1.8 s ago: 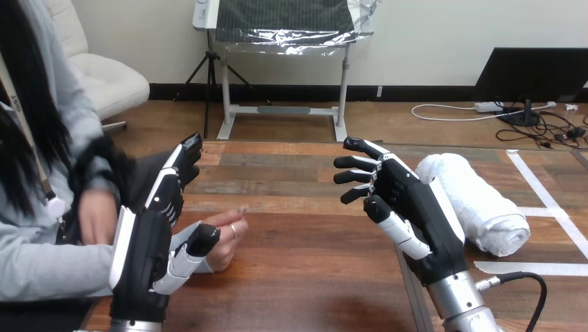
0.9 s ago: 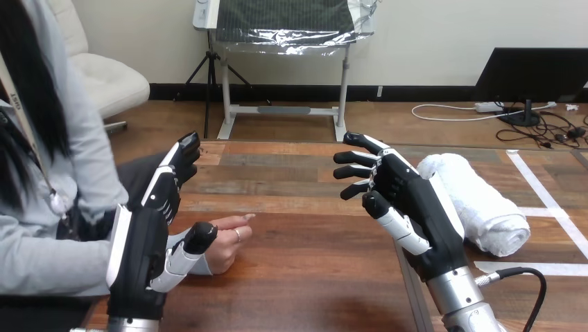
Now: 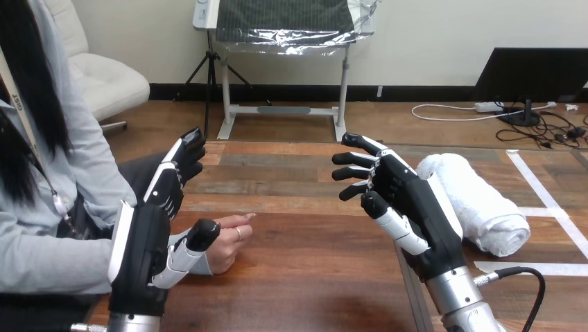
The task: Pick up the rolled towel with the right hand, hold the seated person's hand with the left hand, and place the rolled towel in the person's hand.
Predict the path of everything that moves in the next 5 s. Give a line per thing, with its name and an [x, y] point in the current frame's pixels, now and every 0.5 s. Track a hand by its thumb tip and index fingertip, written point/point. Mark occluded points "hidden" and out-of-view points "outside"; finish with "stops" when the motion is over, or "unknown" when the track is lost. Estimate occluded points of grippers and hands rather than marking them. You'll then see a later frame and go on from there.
right robot hand: [366, 197]/[343, 138] [366, 197]/[342, 138] [366, 192]/[346, 133] [370, 179]/[358, 119] [388, 145]/[391, 86] [408, 113]/[425, 53] [418, 95]/[451, 37] [426, 86]/[469, 31] [432, 87]/[482, 35] [435, 104]/[489, 56] [439, 122]/[495, 79]

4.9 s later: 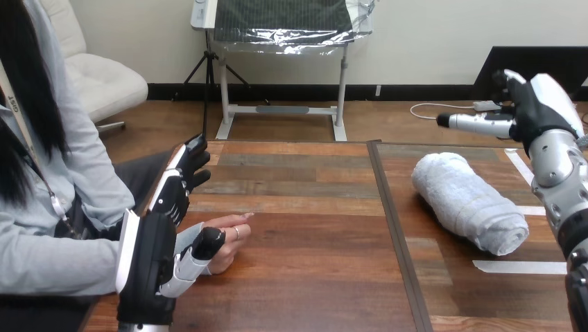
left robot hand: [220, 234]/[201, 137] [220, 237]/[201, 139] [220, 241]/[201, 141] [219, 245]/[201, 142] [216, 250]/[200, 143] [214, 254]/[197, 141] [211, 255]/[192, 138] [214, 262]/[193, 141] [214, 269]/[192, 147] [213, 273]/[193, 150] [212, 274]/[194, 151]
right robot hand: [438, 119]/[494, 76] [441, 131]/[498, 92] [443, 143]/[501, 107] [444, 157]/[502, 127] [443, 176]/[499, 152] [441, 196]/[496, 176] [438, 218]/[493, 197] [437, 222]/[493, 200] [440, 229]/[493, 204] [447, 241]/[493, 207] [453, 247]/[493, 207]

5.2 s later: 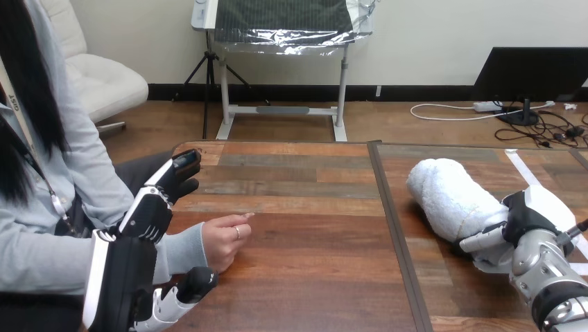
rolled white towel: [463, 211] [463, 210] [454, 202] [445, 194] [432, 184] [417, 170] [408, 158] [400, 155] [389, 158] [381, 160] [379, 153]
left robot hand: [212, 274]/[195, 151] [214, 275]/[198, 153] [225, 279]/[209, 159] [235, 282]/[219, 165] [244, 285]/[225, 171] [253, 282]/[215, 171] [257, 281]/[207, 169] [245, 282]/[204, 168] [220, 284]/[199, 170] [199, 276]/[197, 167] [184, 267]/[193, 166]
right robot hand: [454, 248]/[492, 207] [454, 247]/[493, 207] [441, 238]/[484, 201] [428, 230]/[474, 195] [413, 221]/[462, 189] [400, 208]/[450, 177] [392, 199]/[442, 167] [383, 199]/[434, 165] [373, 205]/[422, 171] [365, 208]/[414, 173] [362, 203]/[413, 167]

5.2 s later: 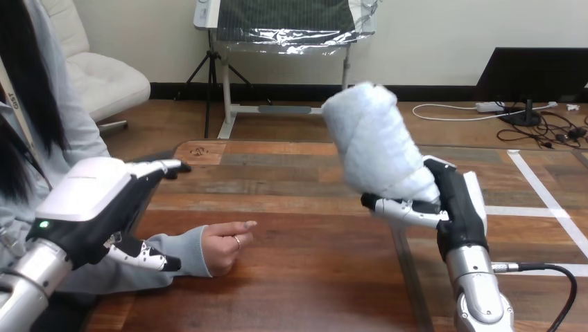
rolled white towel: [379, 149] [384, 141] [388, 133] [389, 130] [391, 127] [395, 124] [397, 123] [397, 124] [396, 125] [394, 131] [388, 148]
left robot hand: [179, 265]/[190, 168] [177, 280]/[188, 192] [175, 294]/[187, 216] [175, 296]/[185, 220] [175, 296]/[183, 222] [177, 294]/[183, 222] [180, 290]/[186, 227] [185, 285]/[190, 231] [190, 281]/[191, 234] stops
right robot hand: [362, 199]/[414, 162] [365, 194]/[419, 156] [367, 188]/[423, 149] [368, 188]/[424, 148] [369, 188]/[427, 145] [372, 188]/[432, 140] [374, 188]/[434, 138] [374, 188]/[434, 139] [374, 189]/[433, 141] [373, 193]/[431, 146] [368, 205]/[424, 161]
person's hand: [256, 223]/[253, 237] [258, 225]/[254, 238] [259, 227]/[254, 239] [260, 229]/[255, 242] [261, 231]/[256, 244] [262, 233]/[256, 245] [263, 234]/[257, 247] [265, 238]/[257, 250] [268, 243]/[257, 253] stops

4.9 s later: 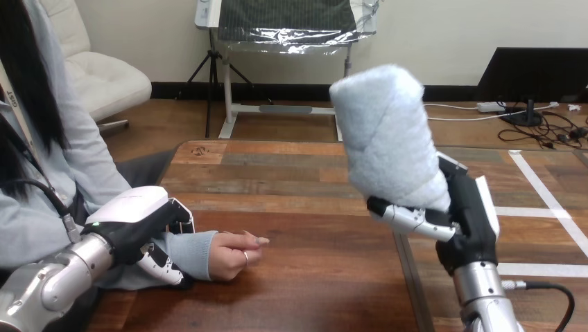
rolled white towel: [390, 145] [379, 160] [365, 175] [352, 187] [346, 194] [338, 197] [328, 200] [323, 203] [322, 205] stops
left robot hand: [190, 284]/[193, 237] [190, 289]/[195, 239] [194, 291]/[200, 238] [202, 280]/[209, 225] [213, 264]/[222, 206] [224, 247]/[233, 187] [234, 234]/[244, 171] [239, 229]/[250, 165] [240, 228]/[253, 164] [242, 228]/[257, 163] [243, 228]/[259, 163]
right robot hand: [369, 203]/[426, 159] [361, 216]/[414, 172] [351, 229]/[401, 185] [341, 241]/[389, 195] [335, 246]/[382, 199] [328, 249]/[374, 202] [320, 254]/[365, 205] [316, 259]/[360, 209] [313, 262]/[359, 211] [311, 264]/[357, 214] [310, 265]/[357, 214]
person's hand: [268, 240]/[261, 253] [271, 248]/[267, 262] [276, 248]/[281, 270] [285, 232]/[300, 271] [294, 206]/[319, 259] [301, 178]/[332, 242] [309, 154]/[348, 228] [315, 151]/[356, 224] [321, 160]/[357, 225] [326, 169]/[359, 226] [328, 174]/[359, 225]

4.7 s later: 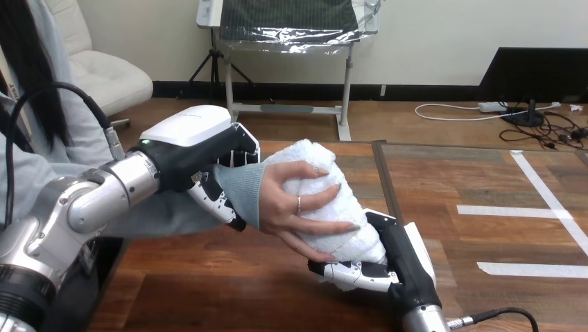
rolled white towel: [322, 208] [322, 208] [322, 208] [321, 206] [320, 205] [318, 204] [314, 204] [310, 205] [307, 205] stops
left robot hand: [243, 227]/[258, 162] [243, 228]/[259, 163] [243, 228]/[260, 163] [247, 228]/[264, 162] [251, 228]/[267, 161] [254, 229]/[270, 161] [257, 232]/[269, 163] [257, 235]/[266, 166] [256, 238]/[264, 167] [256, 242]/[261, 165] [258, 245]/[248, 148]
right robot hand: [310, 265]/[356, 215] [310, 265]/[357, 214] [311, 264]/[357, 214] [308, 269]/[353, 212] [305, 273]/[348, 211] [302, 275]/[344, 209] [298, 274]/[340, 208] [296, 275]/[336, 207] [294, 273]/[333, 204] [293, 269]/[331, 202] [296, 261]/[330, 203]
person's hand: [328, 172]/[359, 227] [328, 175]/[359, 223] [328, 178]/[358, 220] [329, 177]/[356, 215] [329, 177]/[353, 210] [329, 176]/[349, 205] [326, 178]/[343, 204] [322, 181]/[337, 206] [320, 181]/[334, 206] stops

